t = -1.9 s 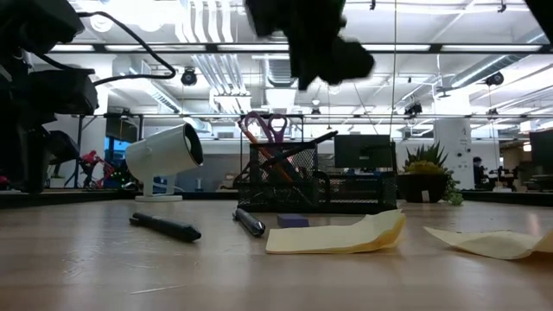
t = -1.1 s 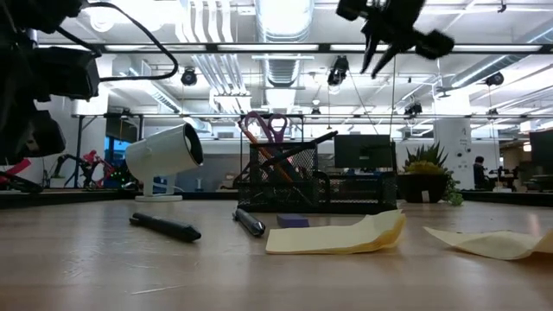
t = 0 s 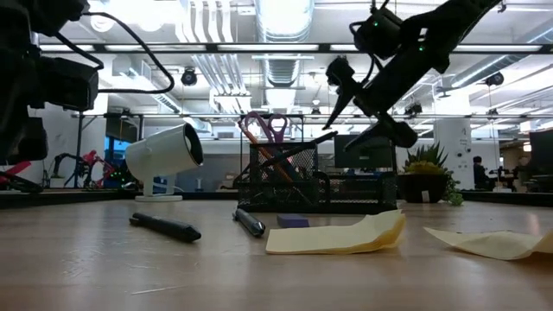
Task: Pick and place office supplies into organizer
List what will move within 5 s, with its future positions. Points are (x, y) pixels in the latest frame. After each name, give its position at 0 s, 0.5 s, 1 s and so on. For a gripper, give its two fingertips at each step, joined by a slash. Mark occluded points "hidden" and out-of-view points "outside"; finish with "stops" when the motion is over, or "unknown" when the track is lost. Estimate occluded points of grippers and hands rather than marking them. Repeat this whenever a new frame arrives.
robot's left gripper: outside (4, 159)/(0, 140) (9, 160)/(7, 141) (10, 159)/(9, 141) (11, 160)/(10, 141) (11, 160)/(10, 141) (12, 160)/(11, 142) (13, 160)/(10, 142) (16, 152)/(12, 132) (36, 129)/(29, 108) (54, 107)/(46, 83)
robot's right gripper: (323, 133)/(341, 151) (315, 127)/(332, 146) (321, 137)/(334, 149) (321, 137)/(332, 147) (320, 136)/(331, 146) (321, 137)/(329, 144) (318, 129)/(319, 131) (299, 135)/(301, 137) (304, 131)/(313, 134) (313, 114)/(337, 121) (314, 85)/(338, 100)

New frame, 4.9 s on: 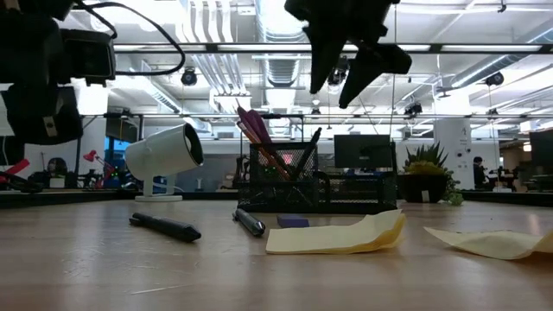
black pen: (165, 227) (165, 227) (165, 227) (165, 227) (165, 227) (158, 224) (143, 215) (134, 207) (135, 208) (136, 208) (181, 157)
robot's left gripper: (51, 111)/(43, 87) (63, 109)/(56, 84) (36, 74)/(15, 41) (8, 67)/outside (28, 123)/outside (27, 147)/outside (42, 130)/(6, 110) (100, 149)/(71, 144) (120, 193)/(79, 192) (113, 204)/(88, 204) (111, 187)/(104, 187)
robot's right gripper: (315, 96)/(339, 107) (278, 51)/(313, 89) (153, 78)/(216, 129) (111, 162)/(184, 179) (167, 206)/(206, 205) (184, 230)/(198, 229) (193, 248)/(195, 247) (195, 251)/(198, 251) (194, 250)/(196, 249) (195, 247)/(197, 246) (208, 204)/(210, 204)

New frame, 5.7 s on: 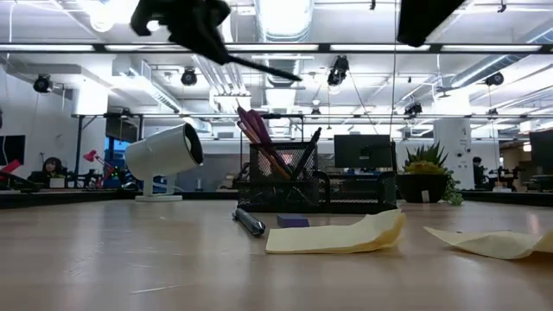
black pen: (260, 67) (284, 78) (289, 90) (279, 123) (277, 117) (276, 112) (274, 120) (289, 143) (288, 158) stops
robot's left gripper: (228, 60)/(226, 61) (257, 61)/(255, 62) (265, 72)/(263, 73) (259, 103)/(257, 104) (255, 103)/(253, 104) (257, 88)/(255, 89) (253, 93)/(251, 94) (270, 114)/(266, 117) (278, 111)/(271, 116) (257, 38)/(246, 40) (199, 18)/(179, 18)
robot's right gripper: (405, 42)/(407, 43) (420, 51)/(422, 52) (450, 68)/(452, 68) (460, 78)/(462, 79) (461, 85)/(462, 85) (462, 88)/(463, 88) (471, 92)/(473, 92) (477, 94)/(478, 94) (479, 95)/(481, 95) (480, 95)/(482, 95) (387, 19)/(390, 23)

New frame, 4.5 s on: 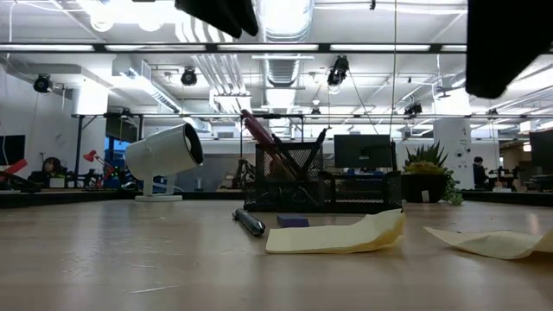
glossy black pen: (249, 222) (249, 222) (249, 222) (249, 222) (249, 222) (250, 223) (255, 223) (212, 220) (189, 219) stops
yellow sticky note pad: (339, 236) (339, 236) (339, 236) (339, 236) (339, 236) (339, 236) (355, 237) stops
robot's left gripper: (257, 38)/(246, 40) (199, 18)/(179, 18) (59, 11)/(10, 8) (182, 122)/(156, 135) (259, 187)/(244, 196) (257, 216)/(241, 224) (226, 244)/(221, 246) (193, 208)/(193, 208) (199, 139)/(199, 139) (178, 220)/(178, 220) (175, 210)/(175, 210)
robot's right gripper: (480, 95)/(482, 95) (387, 19)/(390, 23) outside (480, 145)/(480, 148) (266, 143)/(269, 144) (259, 134)/(262, 135) (257, 137)/(259, 138) (260, 112)/(263, 113) (304, 84)/(307, 86) (202, 147)/(205, 149) (229, 201)/(231, 201)

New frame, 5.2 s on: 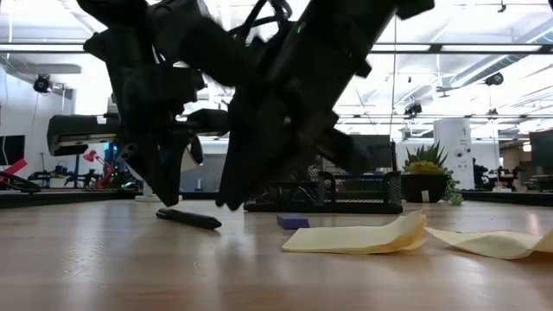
glossy black pen: (189, 219) (189, 219) (189, 219) (189, 219) (188, 219) (186, 219) (185, 219) (178, 218) (169, 216) stops
robot's left gripper: (178, 209)/(178, 209) (181, 207)/(181, 207) (187, 200)/(187, 200) (190, 155)/(190, 155) (171, 165)/(171, 165) (146, 192)/(146, 192) (158, 194)/(158, 194) (159, 201)/(159, 201) (144, 196)/(144, 196) (146, 195)/(134, 197) (152, 198)/(125, 202)
robot's right gripper: (222, 202)/(224, 203) (214, 213)/(216, 213) (219, 218)/(221, 219) (215, 213)/(217, 214) (205, 204)/(207, 205) (196, 220)/(216, 224) (196, 218)/(210, 219) (203, 235)/(207, 235) (208, 238)/(210, 238) stops

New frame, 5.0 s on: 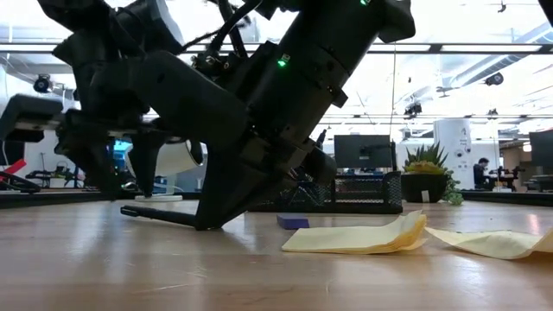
glossy black pen: (166, 216) (166, 216) (168, 215) (188, 140) (253, 89) (272, 114) (278, 138) (284, 155) (285, 159) stops
robot's left gripper: (152, 198)/(125, 202) (151, 219)/(127, 223) (142, 224)/(136, 225) (176, 144)/(172, 146) (239, 50)/(236, 53) (257, 96)/(254, 98) (264, 113)/(261, 114) (279, 134)/(273, 138) (285, 129)/(278, 134) (287, 108)/(280, 114) (286, 84)/(280, 90)
robot's right gripper: (208, 236)/(210, 236) (207, 236)/(210, 236) (206, 235)/(209, 235) (259, 174)/(262, 175) outside outside outside outside outside outside outside

